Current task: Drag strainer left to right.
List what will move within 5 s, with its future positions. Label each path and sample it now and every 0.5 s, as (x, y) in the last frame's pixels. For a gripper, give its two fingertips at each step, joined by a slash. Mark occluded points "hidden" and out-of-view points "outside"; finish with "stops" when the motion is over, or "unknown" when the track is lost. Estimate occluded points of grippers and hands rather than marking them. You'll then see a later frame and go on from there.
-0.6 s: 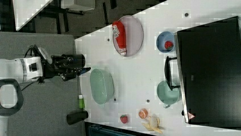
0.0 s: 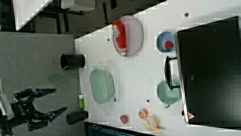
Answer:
green oval strainer: (102, 86) (102, 86) (102, 86) (102, 86) (102, 86) (103, 85) (104, 84) (106, 83) (113, 83) (119, 83) (129, 83)
black robot gripper: (56, 90)/(67, 107) (67, 89)/(74, 104) (78, 87)/(81, 100) (87, 82)/(89, 95) (99, 78)/(100, 92) (105, 77)/(107, 92) (106, 76)/(108, 91) (109, 75)/(111, 91) (116, 74)/(118, 91) (123, 73)/(124, 91) (134, 73)/(135, 90)

